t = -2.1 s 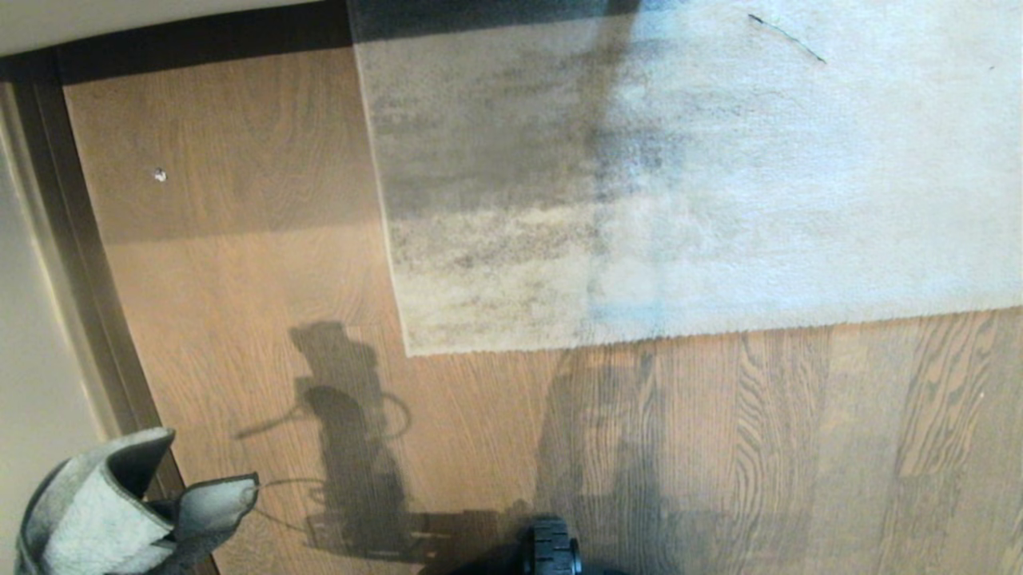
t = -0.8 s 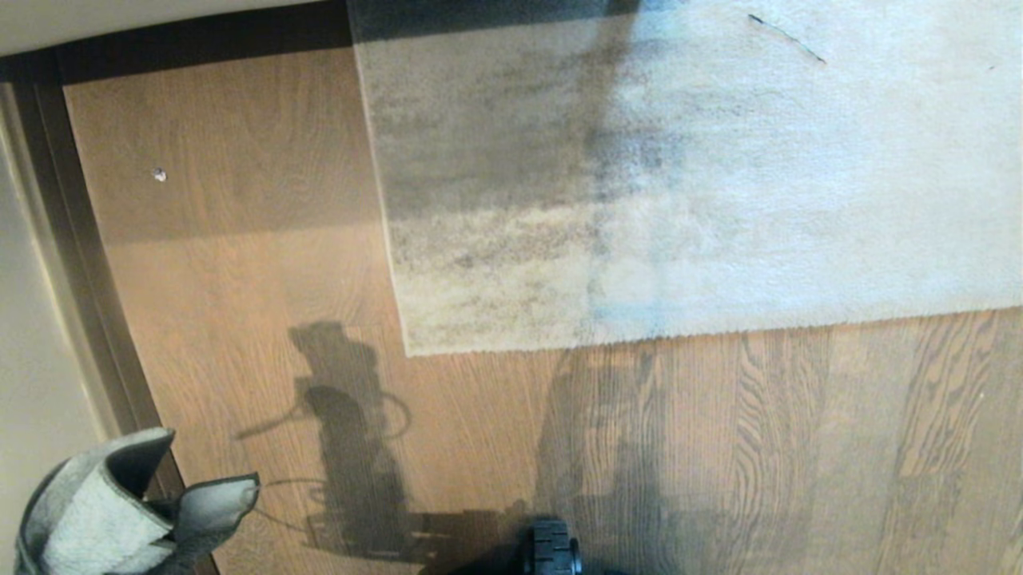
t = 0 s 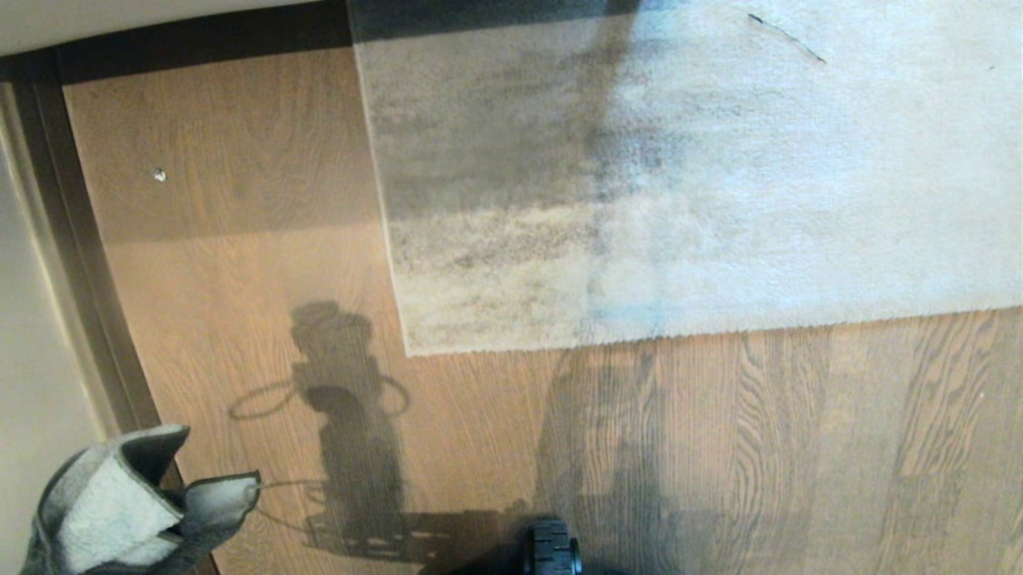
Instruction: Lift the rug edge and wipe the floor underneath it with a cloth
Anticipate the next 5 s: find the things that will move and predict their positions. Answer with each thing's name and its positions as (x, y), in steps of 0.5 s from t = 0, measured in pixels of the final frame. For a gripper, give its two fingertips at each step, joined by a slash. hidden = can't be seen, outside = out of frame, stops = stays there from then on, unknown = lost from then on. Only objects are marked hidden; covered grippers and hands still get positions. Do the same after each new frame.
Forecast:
gray and white cloth: (131, 513) (169, 511) (205, 505) (235, 439) (246, 398) (247, 373) (245, 353) (246, 356) (258, 344) stops
robot's left gripper: outside outside (151, 551)/(156, 549) (193, 468)/(197, 466) (207, 424)/(211, 423) (217, 408)/(221, 407) (204, 374)/(208, 374) (208, 374)/(212, 374) (199, 377)/(230, 373) (182, 380)/(250, 373) (146, 394)/(237, 387)

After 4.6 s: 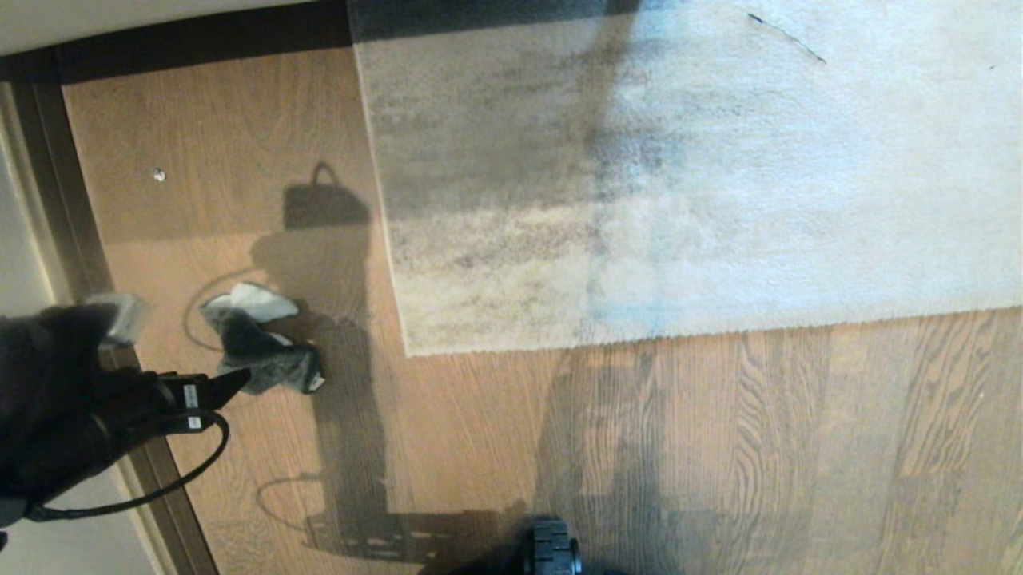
robot's left gripper: (176, 383)/(249, 376) (138, 397)/(232, 390) (137, 429)/(198, 426) (148, 489)/(152, 489) outside outside outside stops

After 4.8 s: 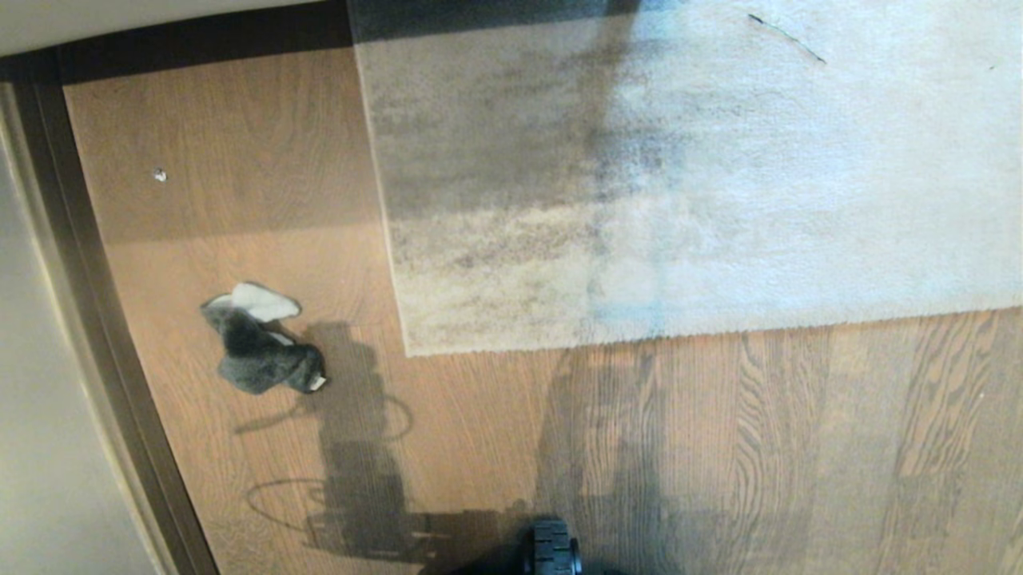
gray and white cloth: (261, 340) (276, 350) (292, 360) (307, 374) (321, 391) (332, 409) (340, 428) (346, 448) (351, 468) (357, 489) (358, 512)

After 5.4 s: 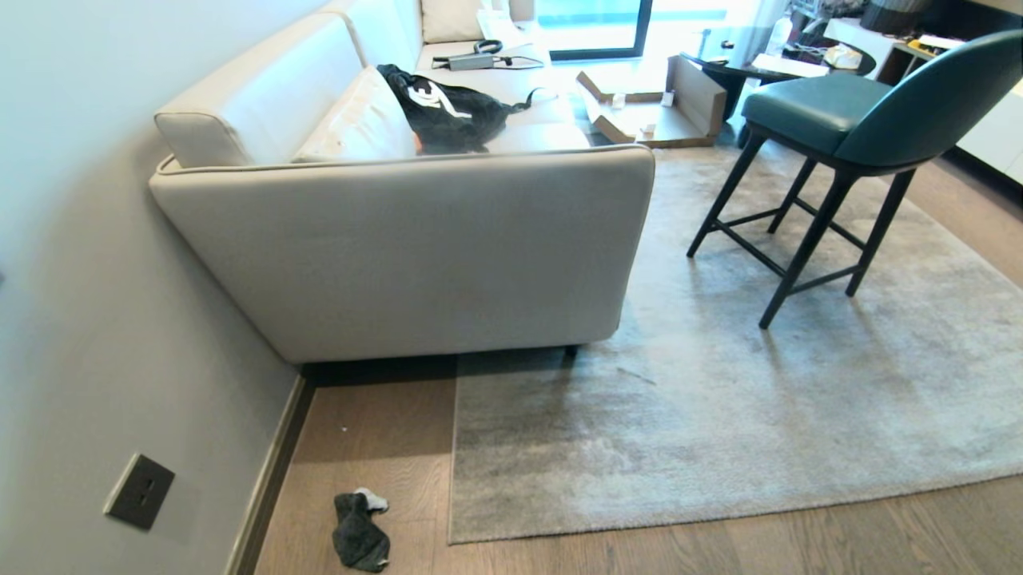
gray and white cloth: (360, 530) (360, 550) (360, 556) (360, 556) (362, 557) (364, 559) (371, 564) (378, 569) (383, 571) (387, 572) (391, 573)

